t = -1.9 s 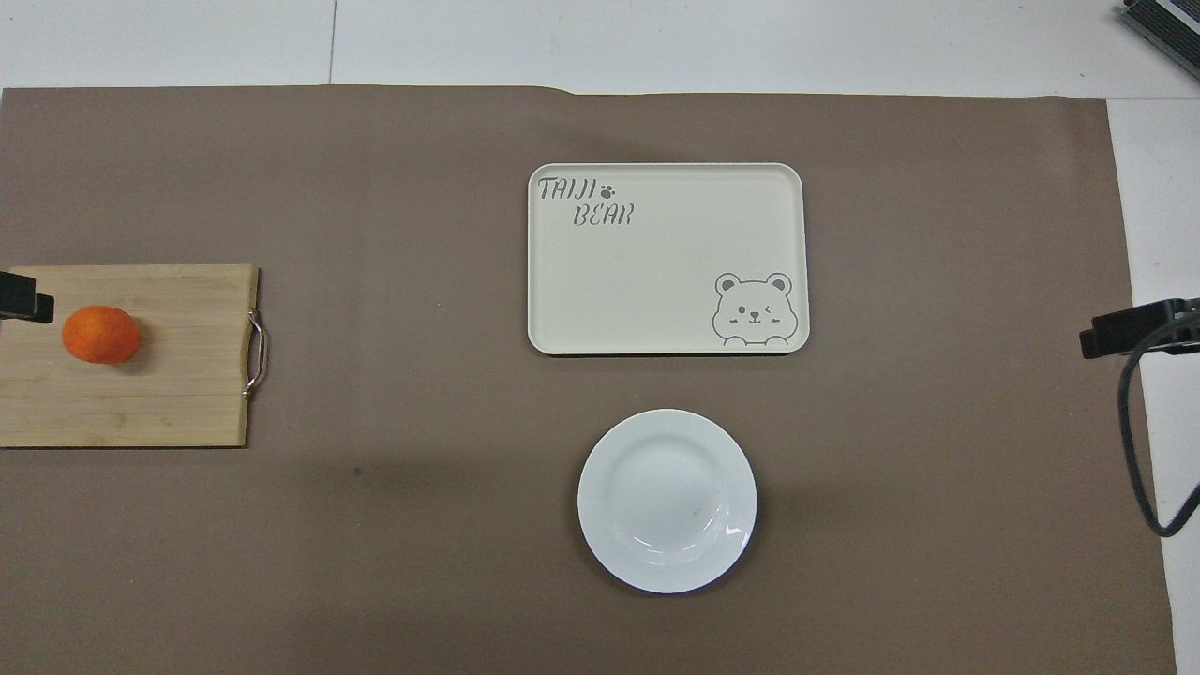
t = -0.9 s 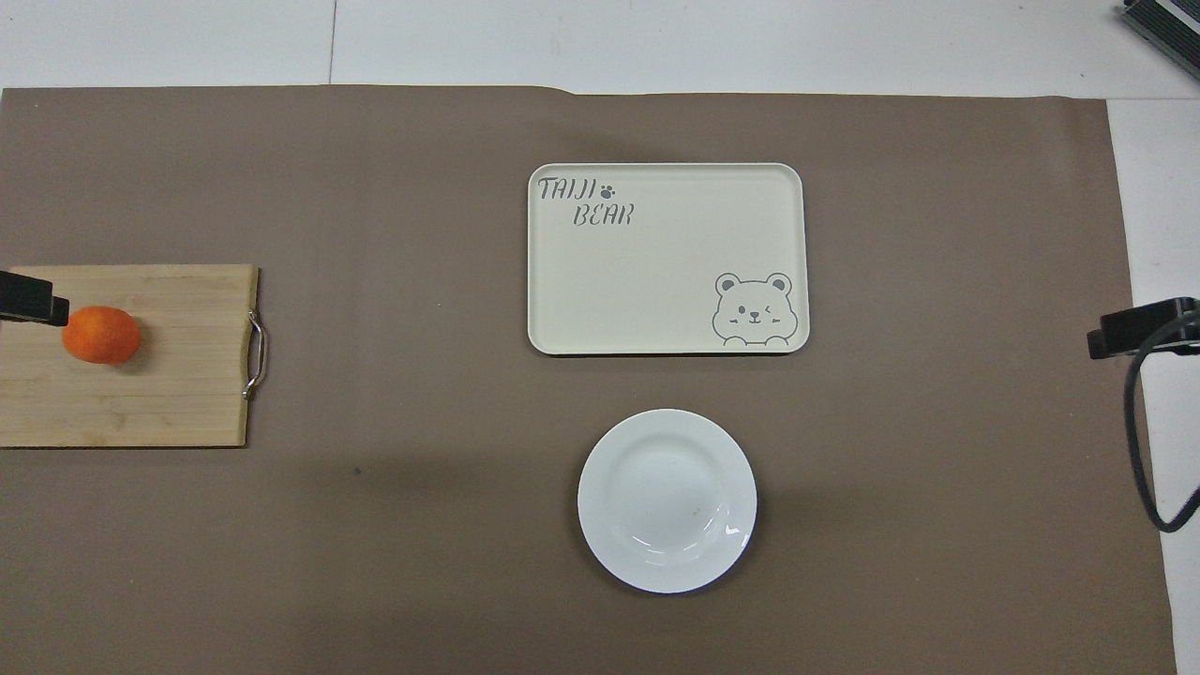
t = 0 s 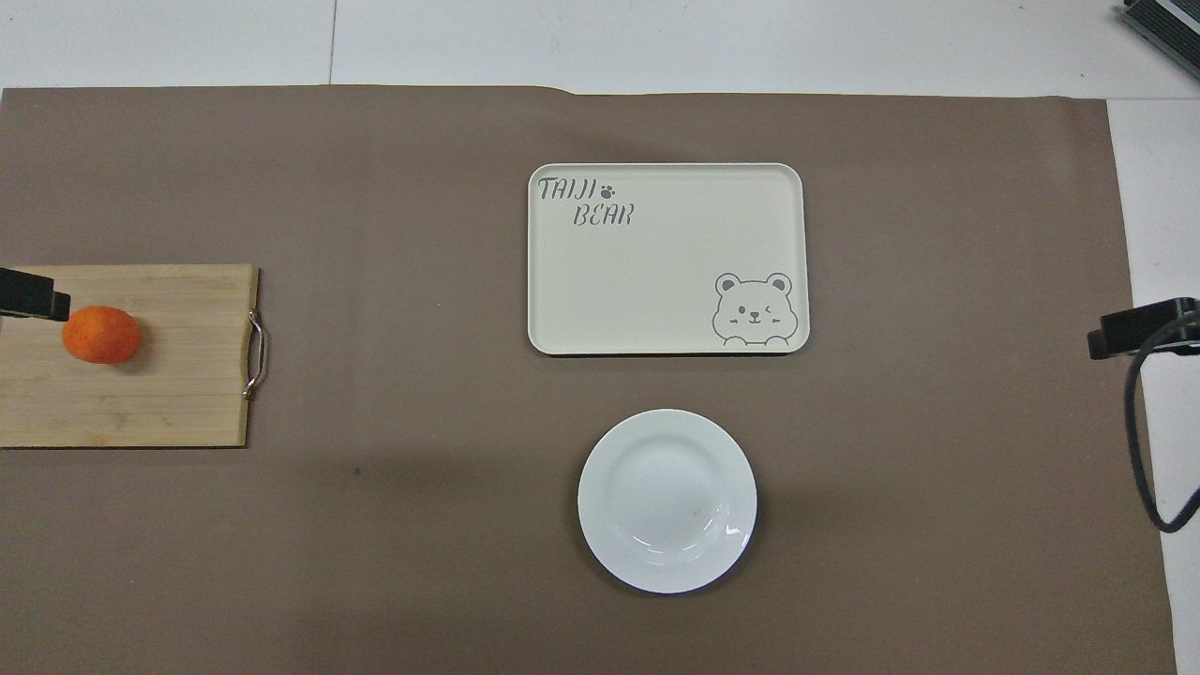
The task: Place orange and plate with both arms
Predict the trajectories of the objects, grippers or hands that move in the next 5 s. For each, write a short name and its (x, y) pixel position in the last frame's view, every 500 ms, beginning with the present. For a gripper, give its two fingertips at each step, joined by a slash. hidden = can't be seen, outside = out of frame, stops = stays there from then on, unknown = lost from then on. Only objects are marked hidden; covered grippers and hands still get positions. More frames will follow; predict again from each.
orange: (101, 334) (101, 334) (101, 334) (101, 334) (101, 334) (101, 334) (110, 322) (270, 292) (477, 362) hidden hidden
robot's left gripper: (53, 307)/outside (8, 302)/outside (25, 303)/outside (77, 298)/outside (112, 315)/(40, 312) (126, 336)/(62, 336) (131, 326)/(77, 324) (299, 297)/(245, 287) (523, 358)/(468, 346) (653, 444)/(596, 426) (675, 466)/(621, 446)

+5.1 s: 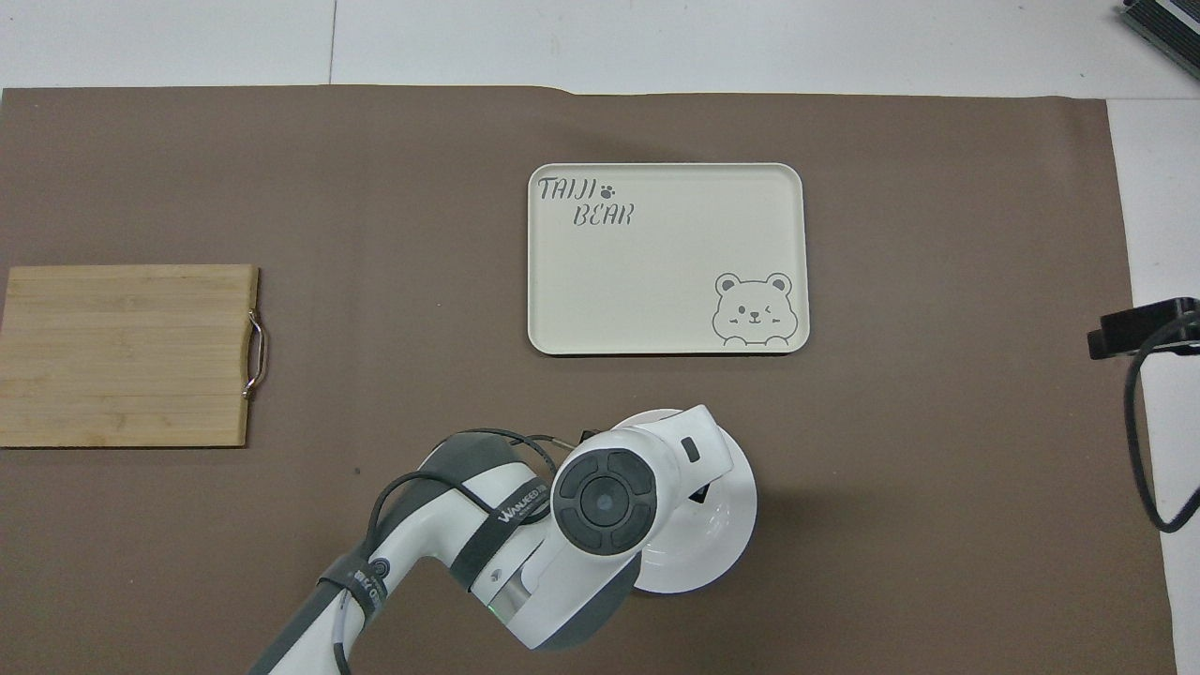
robot's left gripper: (676, 468)/(622, 448) (687, 481)/(623, 457) (681, 474)/(614, 451) (556, 415)/(490, 401) (373, 332)/(300, 318) (201, 280)/(107, 269) (118, 303)/(8, 294) (133, 292)/(25, 281) (137, 322)/(30, 312) stops
robot's right gripper: outside/(1100, 345) outside/(1098, 345) (1198, 347)/(1088, 348) (1136, 377)/(1044, 374) (1000, 387)/(931, 383) (893, 405)/(844, 412) (818, 433)/(773, 442) (801, 469)/(760, 472) (777, 482)/(741, 483) (756, 490)/(722, 488) (748, 496)/(716, 493)

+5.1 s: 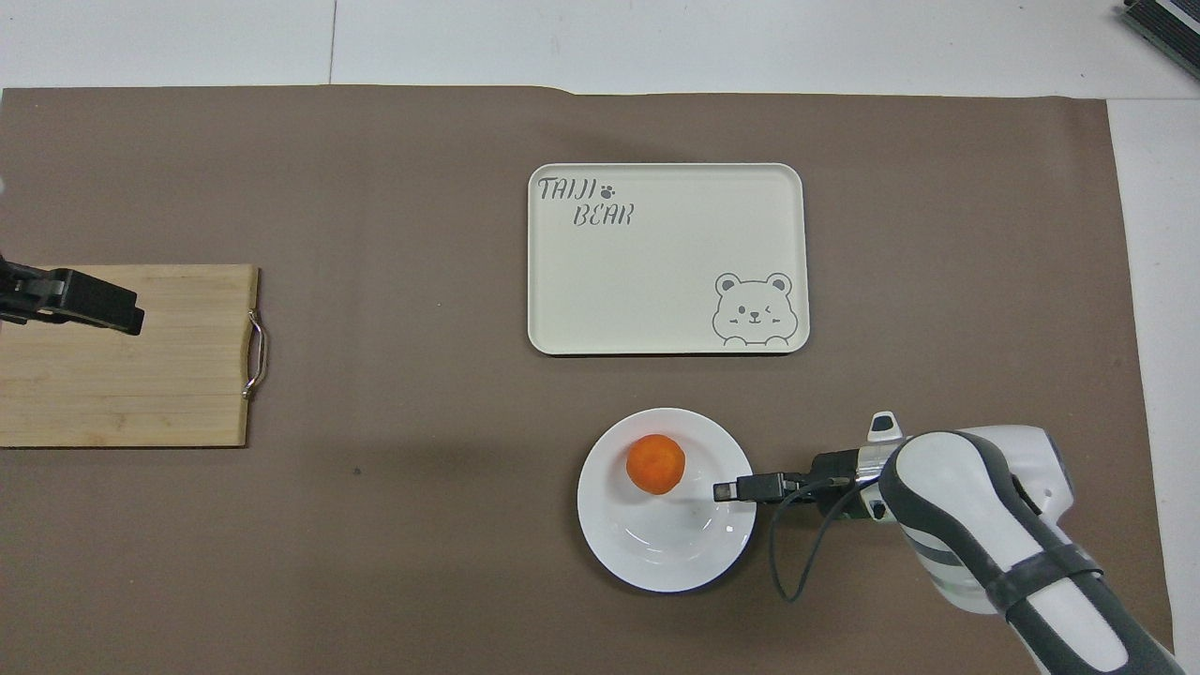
orange: (654, 461) (648, 461) (645, 455) (635, 425) (630, 360) (647, 268) (668, 233) (661, 244) stops
white round plate: (668, 501) (662, 499) (658, 494) (645, 464) (639, 398) (654, 307) (673, 270) stops
robot's right gripper: (744, 495)/(716, 492) (726, 494)/(724, 494) (725, 491)/(724, 491) (710, 465)/(708, 465) (705, 408)/(704, 408) (722, 305)/(721, 304) (737, 282)/(736, 281) (734, 287)/(733, 286) (748, 288)/(733, 283) (808, 263)/(767, 259) (898, 251)/(835, 252)

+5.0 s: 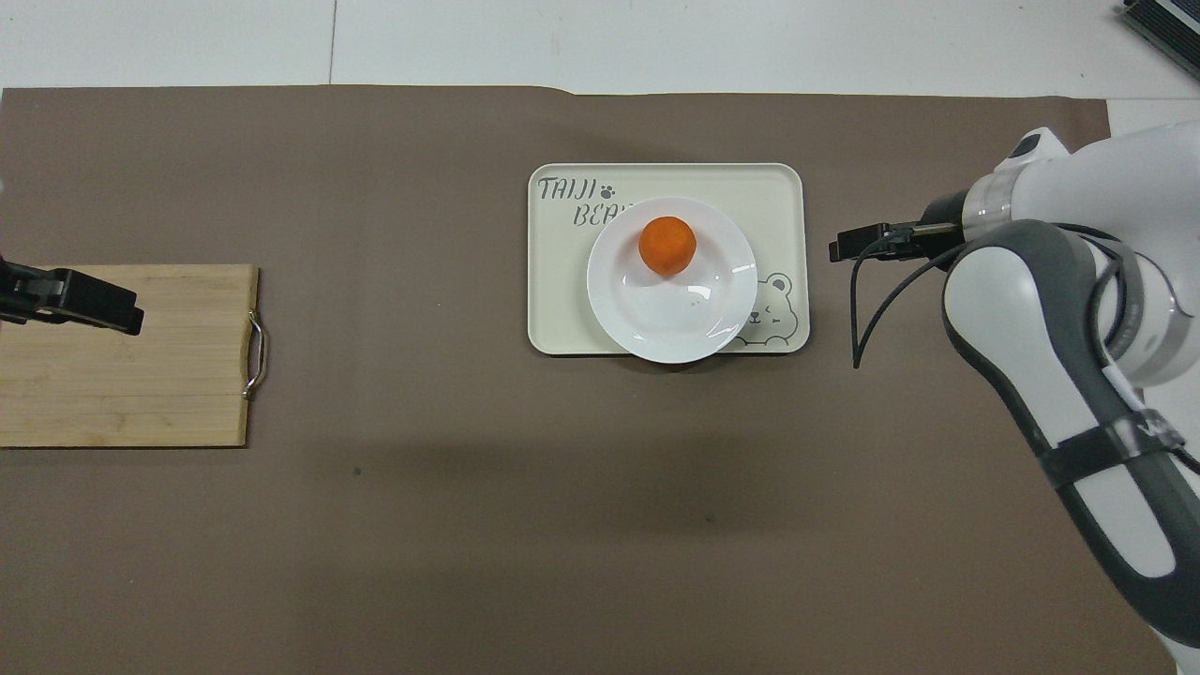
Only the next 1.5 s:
robot's right gripper: (899, 252)/(836, 253) (1016, 304)/(939, 292) (1178, 333)/(1072, 326) outside/(1104, 328)

